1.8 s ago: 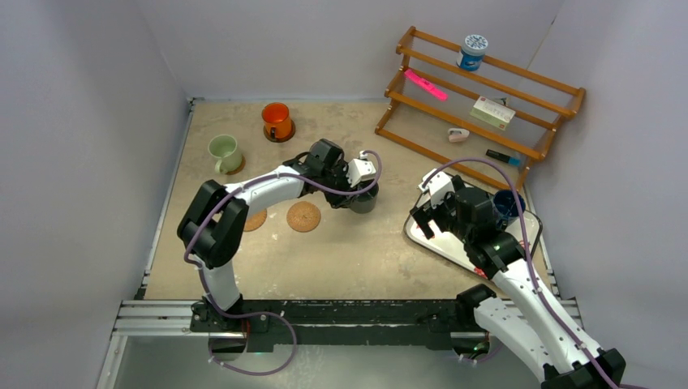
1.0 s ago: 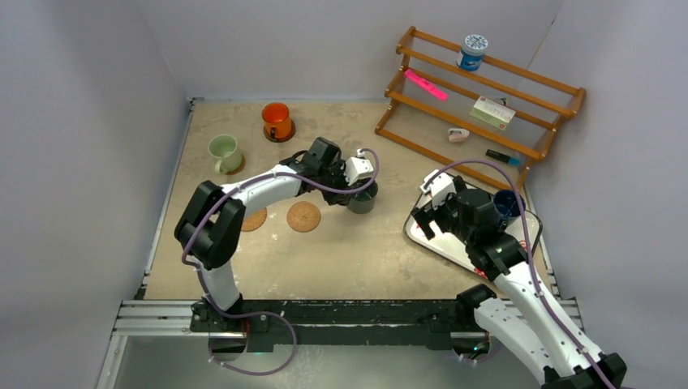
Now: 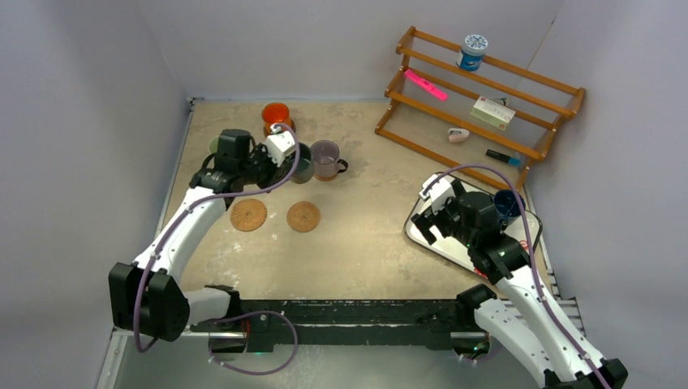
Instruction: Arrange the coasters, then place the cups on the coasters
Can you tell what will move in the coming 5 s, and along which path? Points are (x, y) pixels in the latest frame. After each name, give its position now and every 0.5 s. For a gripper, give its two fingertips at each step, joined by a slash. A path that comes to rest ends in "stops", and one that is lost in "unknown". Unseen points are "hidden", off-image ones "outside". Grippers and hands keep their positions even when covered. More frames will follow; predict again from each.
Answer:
dark grey mug: (298, 163) (277, 176) (256, 188) (244, 197) (245, 202) stops
robot's left gripper: (283, 172)/(286, 175) (245, 183)/(249, 186) (234, 202)/(238, 204) (232, 210)/(236, 212) (233, 214)/(237, 216) stops

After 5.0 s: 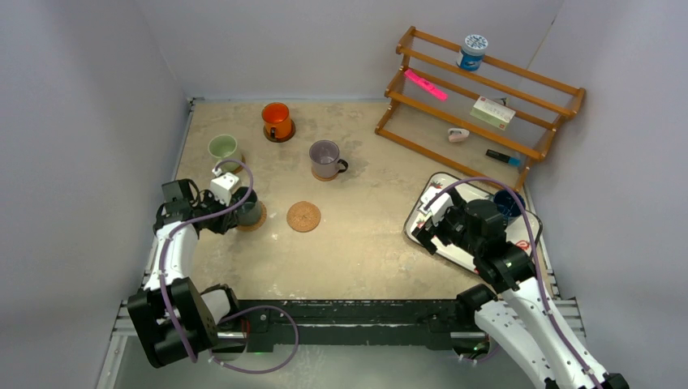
robot's left gripper: (232, 216)/(236, 219) (230, 216)/(235, 219) (228, 213)/(235, 217) (229, 213)/(234, 216) (229, 215)/(233, 217) (230, 215)/(234, 218) (228, 215)/(235, 219) (218, 208)/(241, 224) (210, 197)/(238, 216) (214, 197)/(241, 217) (217, 194)/(244, 215)

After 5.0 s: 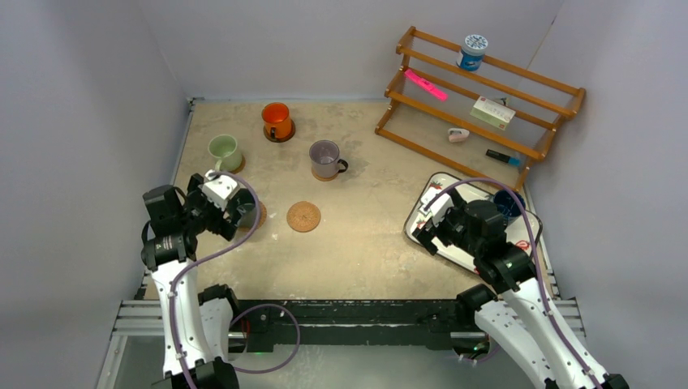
robot's right gripper: (417, 231)/(439, 204) (424, 220)/(451, 197) (444, 211)/(476, 194) (464, 206)/(498, 195) (470, 207)/(504, 197) (483, 203)/(519, 197) (484, 206)/(520, 200) (485, 199)/(522, 195) (484, 203)/(519, 199) (486, 218)/(522, 215) (483, 224)/(517, 221)

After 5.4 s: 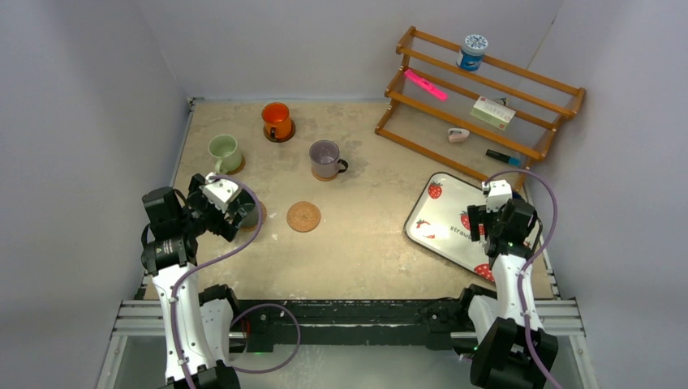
dark blue mug: hidden hidden hidden hidden (491, 210) (491, 210) (490, 210) (490, 210) (486, 213) (482, 211) (478, 203)
robot's right gripper: (478, 225)/(511, 221) (484, 221)/(512, 218) (490, 224)/(509, 222) (497, 222)/(504, 222) (496, 216)/(505, 216) (486, 227)/(504, 224) (495, 221)/(501, 220) (494, 216)/(499, 215) (493, 202)/(497, 201) (485, 201)/(491, 200) (483, 210)/(491, 207)

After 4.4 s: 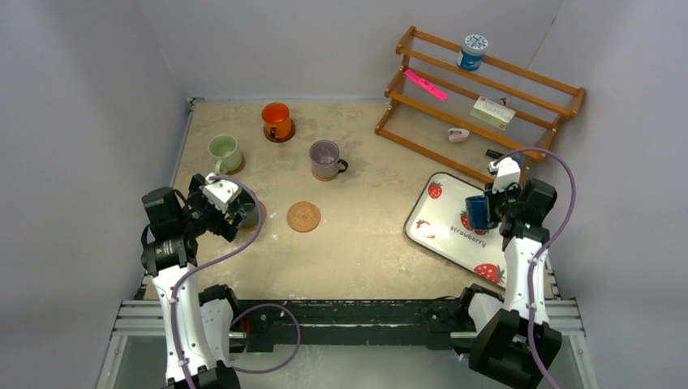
dark blue mug: (483, 212) (478, 204) (474, 198) (474, 199) (474, 199) (471, 196) (455, 192) (440, 198) stops
robot's right gripper: (486, 202)/(491, 200) (483, 208)/(492, 206) (478, 200)/(498, 195) (474, 181)/(495, 175) (469, 183)/(484, 178) (474, 183)/(478, 182) (461, 179)/(465, 177) (444, 190)/(447, 188) (444, 195)/(448, 192) (450, 200)/(454, 197) (449, 212)/(456, 207)

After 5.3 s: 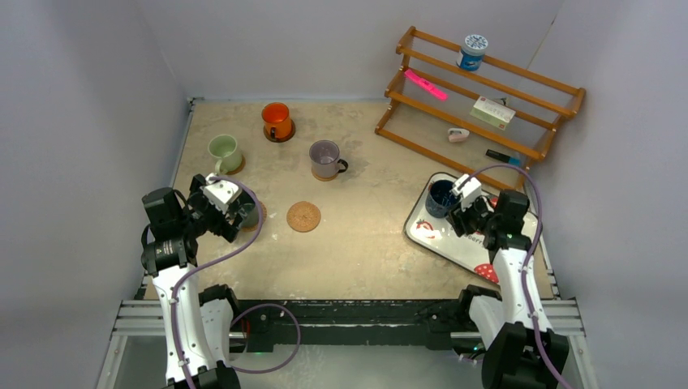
dark blue mug: (442, 199) (442, 199) (442, 199) (442, 197) (442, 197) (442, 194) (441, 189) (410, 186) (369, 184) (341, 187) (318, 192)
robot's right gripper: (446, 216)/(460, 205) (448, 209)/(465, 197) (450, 210)/(468, 200) (451, 208)/(462, 202) (449, 209)/(457, 204) (449, 207)/(453, 206) (451, 203)/(455, 200) (423, 192)/(426, 189) (382, 190)/(384, 186) (355, 192)/(357, 189) (333, 202)/(334, 199)

